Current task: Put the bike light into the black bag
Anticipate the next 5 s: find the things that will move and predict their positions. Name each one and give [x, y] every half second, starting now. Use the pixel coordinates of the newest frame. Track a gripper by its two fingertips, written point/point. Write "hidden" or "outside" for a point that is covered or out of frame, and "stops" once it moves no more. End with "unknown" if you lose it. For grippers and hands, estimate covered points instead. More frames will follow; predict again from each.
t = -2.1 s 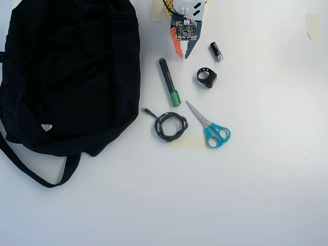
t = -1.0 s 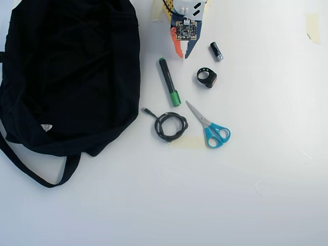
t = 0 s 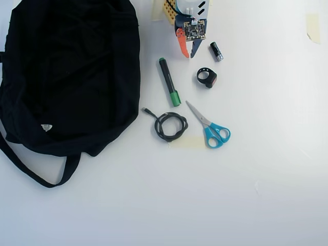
gripper: [192, 56]/[192, 56] [199, 70]/[199, 70] [211, 91]/[210, 91] [221, 125]/[221, 125] [209, 128]/[209, 128] [205, 124]/[205, 124] [216, 88]/[216, 88] [214, 71]/[214, 71] [208, 75]/[208, 75] [208, 81]/[206, 88] [214, 83]/[212, 95]

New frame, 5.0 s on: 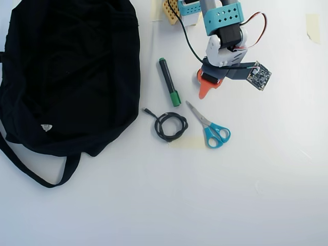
gripper: [214, 83]/[212, 95] [212, 77]/[209, 95] [214, 75]/[211, 92] [214, 73]/[211, 91] [213, 73]/[211, 90] [212, 76]/[210, 93] [212, 76]/[210, 94] [211, 78]/[210, 95] [210, 78]/[208, 96] [210, 78]/[208, 95] [210, 78]/[208, 90]

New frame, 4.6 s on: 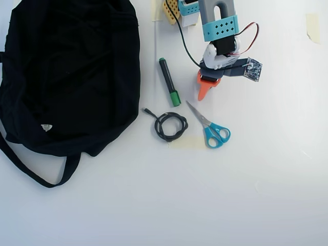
black bike light with strap: hidden hidden hidden hidden hidden [231, 56] [200, 61] [143, 61] [86, 47] [73, 48] [82, 53]
gripper: [210, 78]/[208, 95] [210, 78]/[209, 88] [210, 78]/[210, 79] [211, 76]/[211, 76] [217, 72]/[217, 72] [221, 61]/[221, 62] [197, 68]/[197, 68] [138, 69]/[138, 69] [72, 41]/[72, 41] [77, 53]/[63, 45] [160, 86]/[159, 86]

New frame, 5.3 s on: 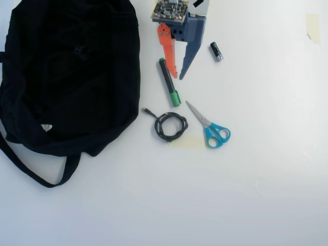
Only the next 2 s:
gripper: [181, 80]/[180, 80] [192, 64]/[192, 64] [190, 62]/[190, 62] [190, 57]/[190, 57] [190, 57]/[190, 57]

